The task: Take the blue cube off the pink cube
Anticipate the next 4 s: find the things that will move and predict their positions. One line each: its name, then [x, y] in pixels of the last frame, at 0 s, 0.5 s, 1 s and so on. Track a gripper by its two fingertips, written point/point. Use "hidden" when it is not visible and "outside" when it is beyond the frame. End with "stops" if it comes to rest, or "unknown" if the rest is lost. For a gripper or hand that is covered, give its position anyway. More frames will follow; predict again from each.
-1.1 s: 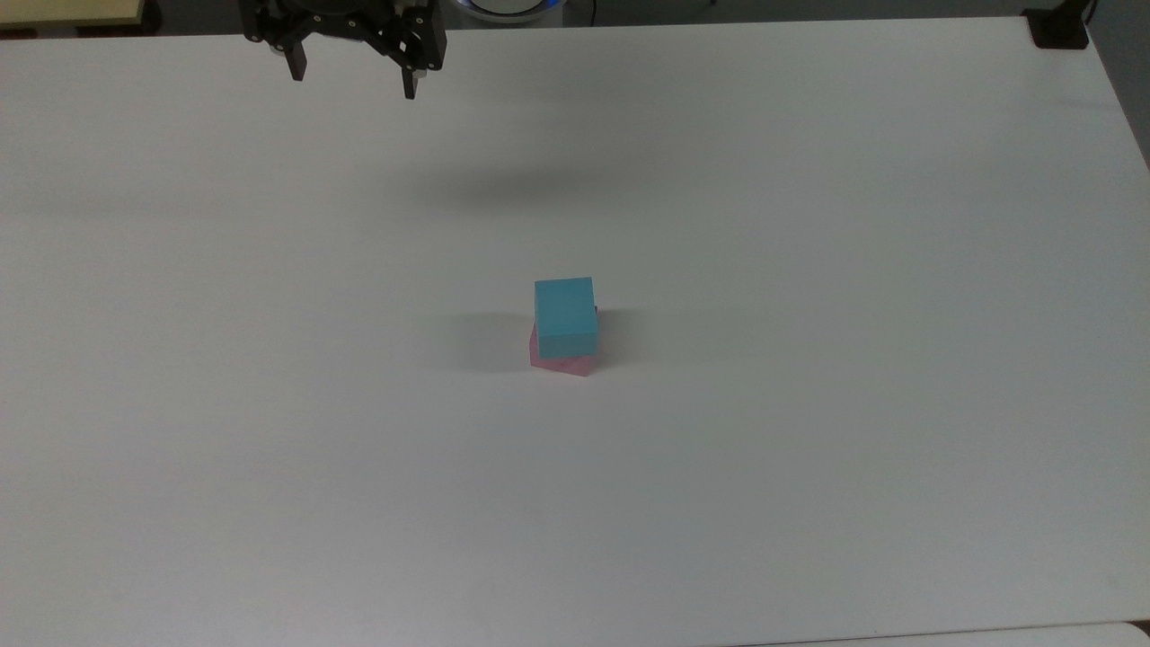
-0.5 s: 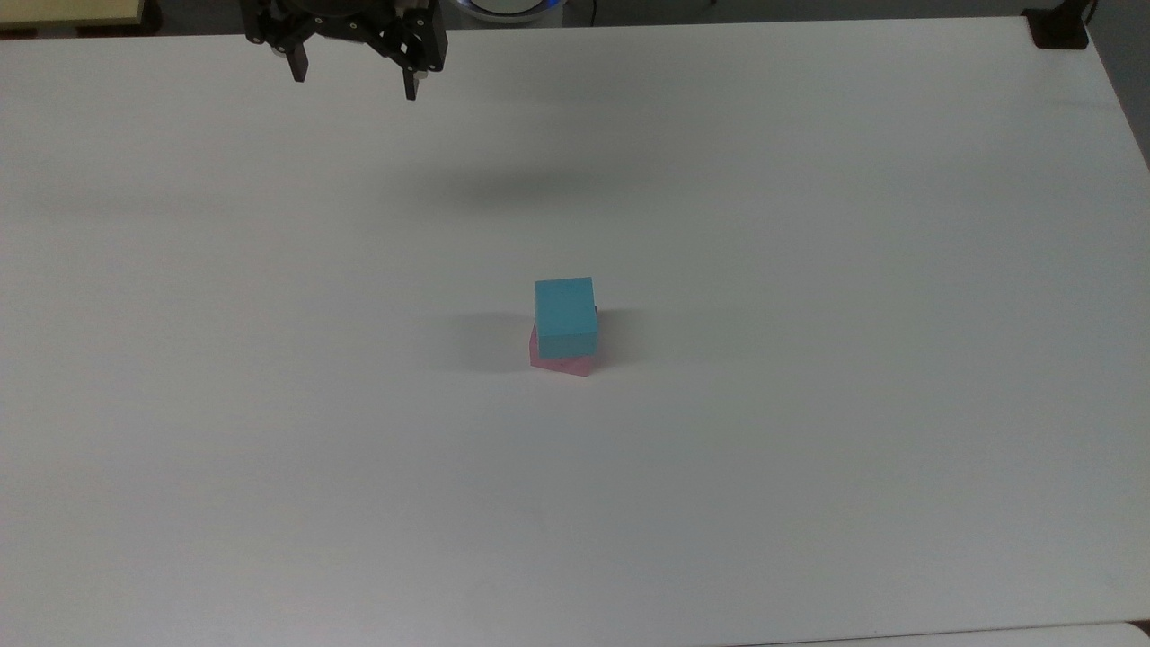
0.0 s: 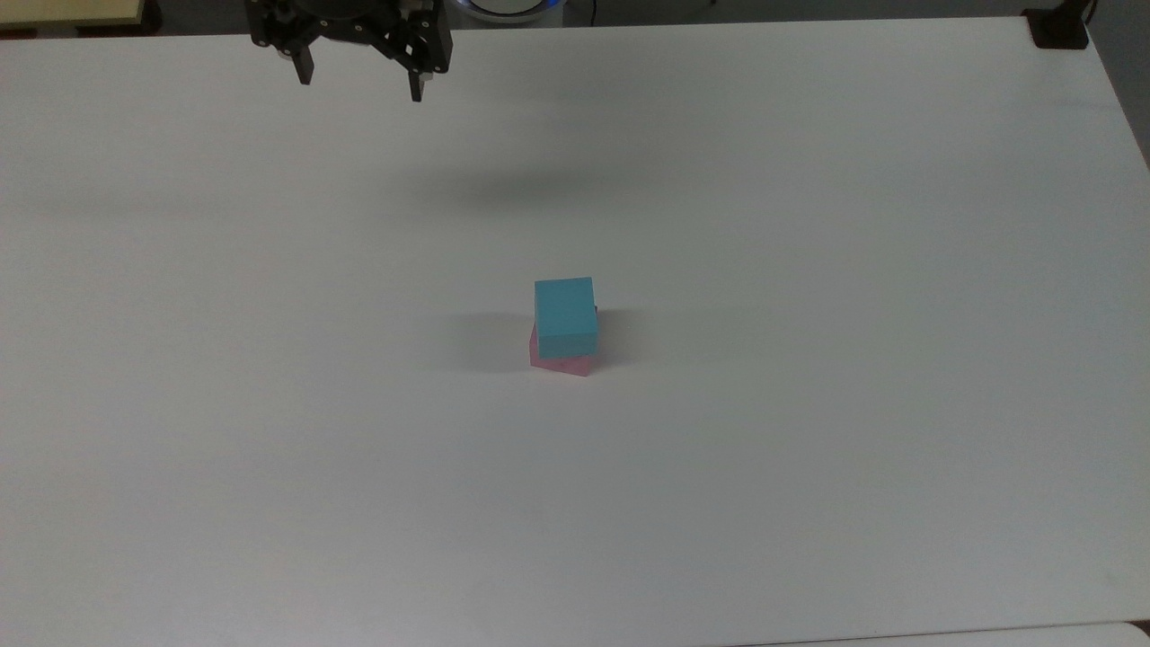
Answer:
blue cube: [566, 318] [566, 318] [566, 318] [563, 318] [525, 320] [375, 318] [337, 339] stops
gripper: [313, 77]/[414, 92] [428, 166]/[523, 179] [530, 276]/[616, 287] [524, 301]/[605, 309] [495, 309]/[548, 312] [346, 306]/[399, 309] [302, 327]/[358, 332] [265, 307]/[355, 316] [257, 141]/[357, 151]

